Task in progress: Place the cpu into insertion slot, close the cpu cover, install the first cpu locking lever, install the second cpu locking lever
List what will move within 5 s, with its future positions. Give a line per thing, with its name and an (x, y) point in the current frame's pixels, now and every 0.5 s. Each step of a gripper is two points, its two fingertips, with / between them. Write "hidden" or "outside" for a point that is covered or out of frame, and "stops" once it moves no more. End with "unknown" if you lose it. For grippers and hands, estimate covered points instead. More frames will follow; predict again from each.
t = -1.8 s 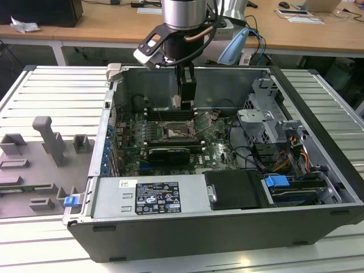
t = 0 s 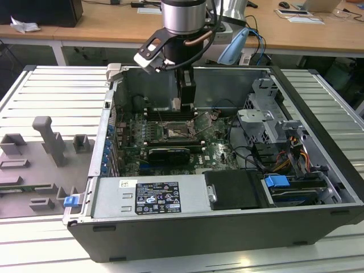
silver CPU chip: (182, 105) (182, 106) (181, 107) (181, 108) (181, 109) (181, 111) (180, 115) (180, 118) stops
gripper: (185, 113)/(183, 101) (185, 114)/(182, 102) (185, 115)/(182, 103) (185, 116)/(182, 104) (185, 117)/(182, 105) (184, 119)/(181, 107) (184, 123)/(181, 111) (183, 126)/(181, 114) stops

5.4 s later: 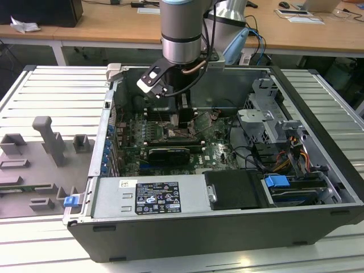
silver CPU chip: (180, 121) (180, 121) (180, 122) (180, 124) (180, 126) (180, 127) (179, 128) stops
gripper: (183, 129)/(181, 117) (183, 129)/(181, 117) (183, 130)/(181, 118) (183, 132)/(181, 120) (183, 134)/(181, 122) (183, 135)/(181, 123) (182, 135)/(180, 123) (181, 135)/(179, 123) stops

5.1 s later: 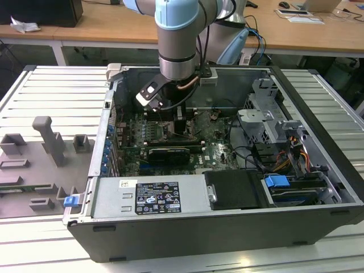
gripper: (179, 137)/(178, 125) (179, 137)/(178, 126) (179, 138)/(178, 126) (180, 138)/(178, 125) (180, 137)/(178, 124) (180, 135)/(178, 125) (179, 131)/(179, 128) (179, 130)/(179, 129) stops

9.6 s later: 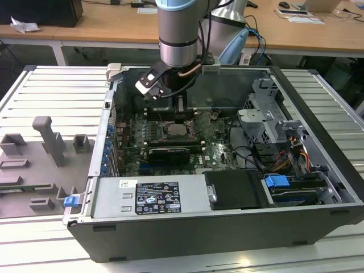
gripper: (180, 124)/(179, 124) (180, 123)/(180, 123) (180, 123)/(180, 123) (182, 123)/(182, 123) (182, 122)/(182, 121) (182, 119)/(182, 119) (185, 118)/(185, 118) (185, 116)/(185, 116) (186, 114)/(186, 113) stops

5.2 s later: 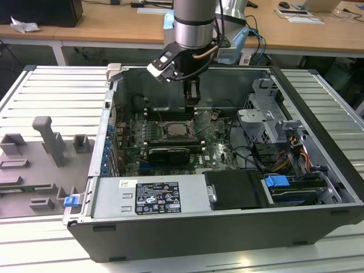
gripper: (190, 113)/(190, 113) (192, 113)/(192, 113) (194, 113)/(194, 113) (195, 113)/(195, 113) (197, 113)/(197, 113) (201, 113)/(201, 113) (203, 113)/(203, 113) (205, 113)/(205, 113) (206, 114)/(206, 114) stops

